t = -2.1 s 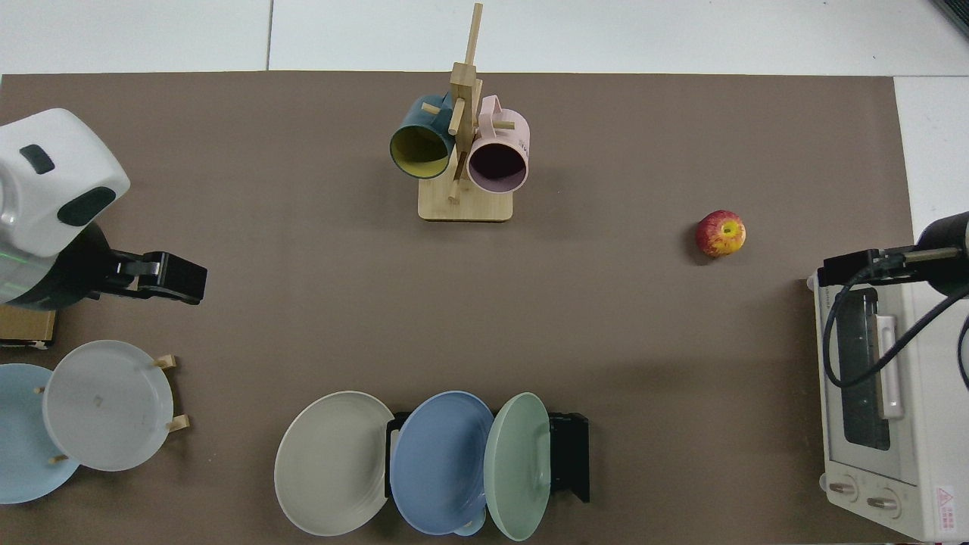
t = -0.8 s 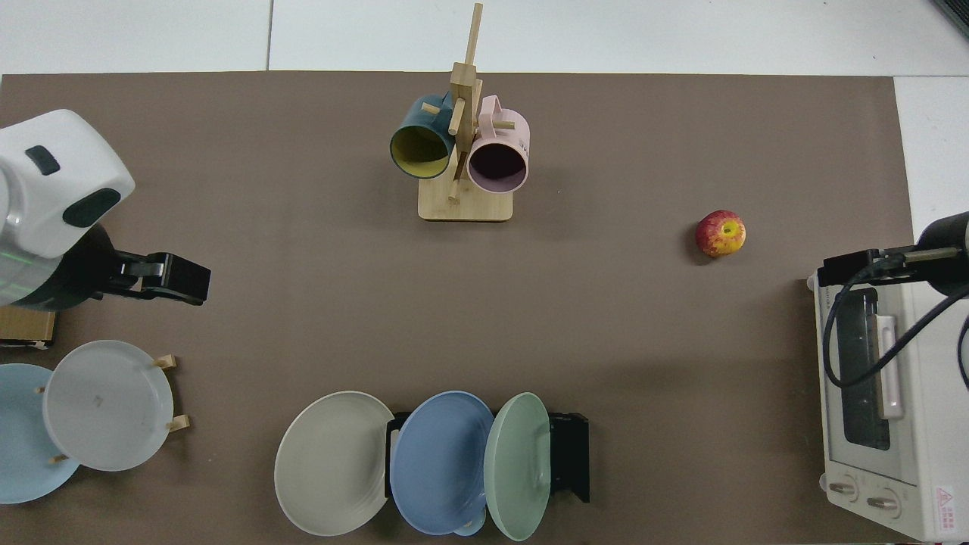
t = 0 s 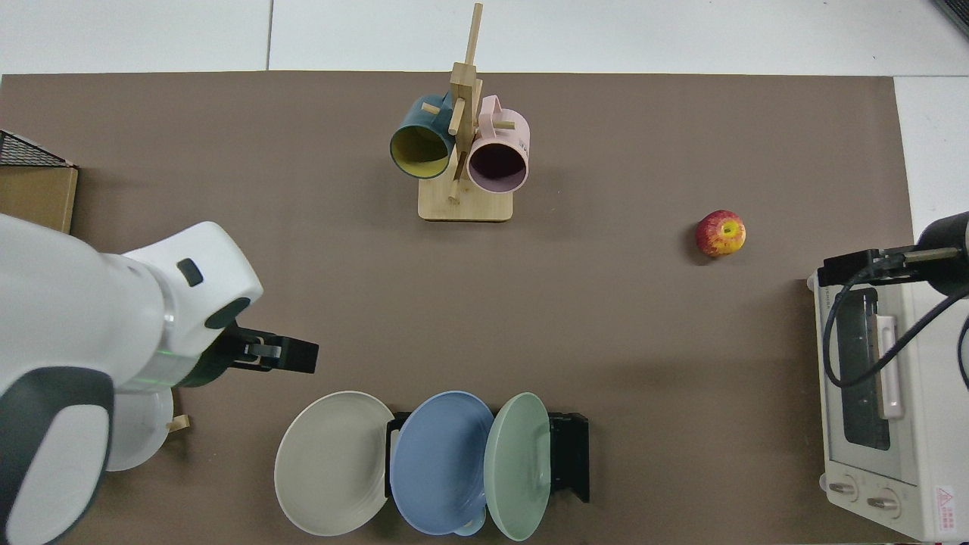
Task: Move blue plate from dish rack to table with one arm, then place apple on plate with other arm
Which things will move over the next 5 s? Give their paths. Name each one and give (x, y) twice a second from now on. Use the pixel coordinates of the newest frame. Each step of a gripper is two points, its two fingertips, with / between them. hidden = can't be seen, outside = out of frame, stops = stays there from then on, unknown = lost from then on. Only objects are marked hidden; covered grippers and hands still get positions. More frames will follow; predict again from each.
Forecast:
blue plate: (444, 463) (444, 463) (444, 463) (443, 463) (429, 466) (401, 431) (400, 333) (430, 307) (467, 306) (495, 311) (491, 312)
robot's left gripper: (299, 356)/(221, 347) (398, 410)/(334, 397) (435, 445)/(377, 434) (426, 448)/(399, 444) (404, 456)/(394, 455) (371, 421)/(361, 420) (361, 323)/(352, 325) (392, 303)/(384, 304) (433, 302)/(426, 303) (448, 304)/(428, 306) (364, 319)/(332, 316)
robot's right gripper: (896, 275)/(823, 278) (896, 275)/(823, 278) (896, 275)/(823, 278) (896, 275)/(823, 278) (896, 275)/(823, 278) (896, 275)/(823, 278) (896, 275)/(823, 278) (894, 268)/(822, 271) (786, 232)/(729, 235) (760, 235)/(708, 235) (749, 237)/(699, 238)

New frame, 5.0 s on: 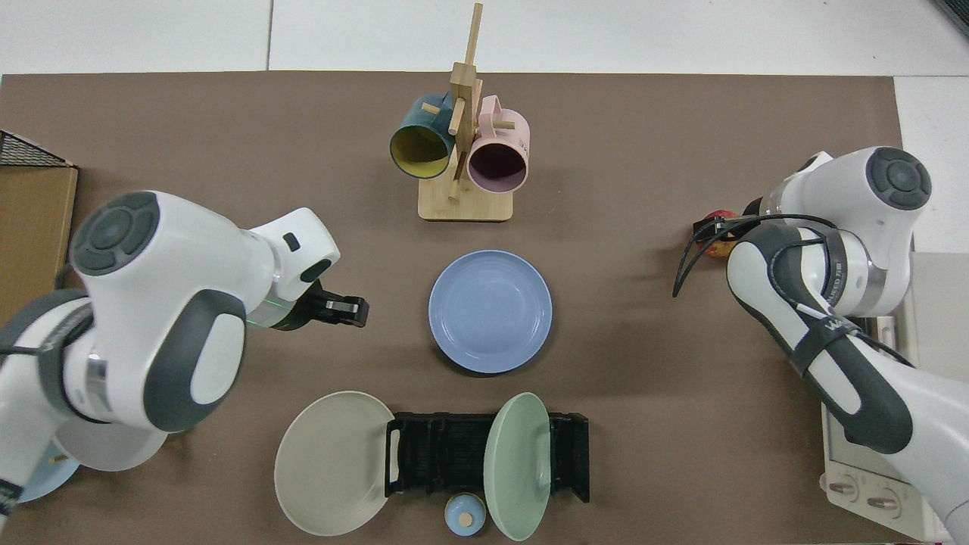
red-yellow apple: (721, 233) (721, 233) (724, 226) (710, 213) (604, 258) (512, 291) hidden hidden hidden (491, 322) (491, 322)
robot's left gripper: (359, 320)/(327, 316) (255, 300)/(177, 285) (198, 269)/(107, 256) (208, 261)/(121, 250) (187, 274)/(96, 265) (175, 274)/(82, 267) stops
robot's right gripper: (749, 237)/(699, 238) (744, 238)/(695, 238) (738, 231)/(700, 231) (722, 218)/(680, 219) (622, 266)/(575, 264) (509, 302)/(465, 299) (499, 319)/(458, 318) (507, 320)/(466, 318) (512, 320)/(469, 317) (519, 311)/(464, 307) (656, 242)/(595, 244)

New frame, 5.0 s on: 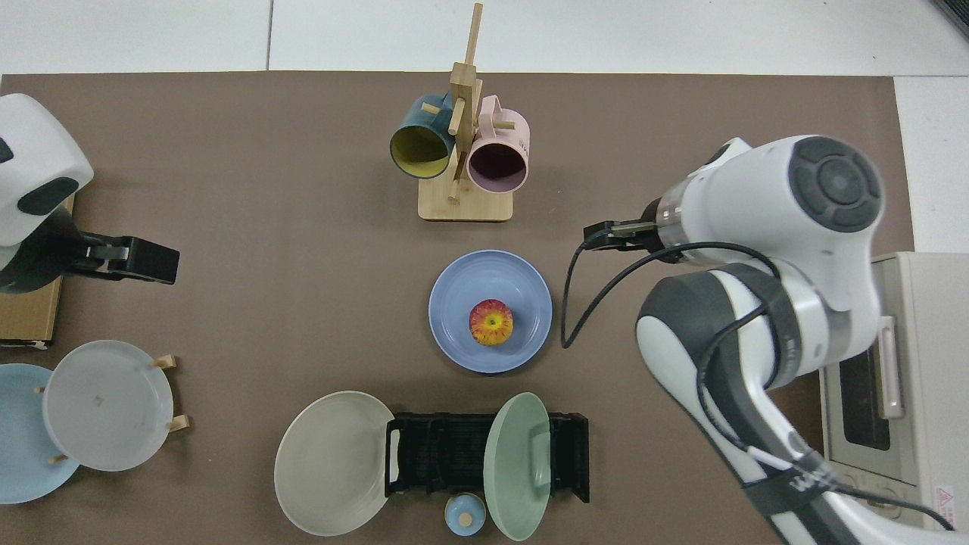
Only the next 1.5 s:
robot's right gripper: (661, 242)/(599, 244) (816, 248)/(753, 258) (842, 275)/(774, 278) (858, 271)/(786, 277)

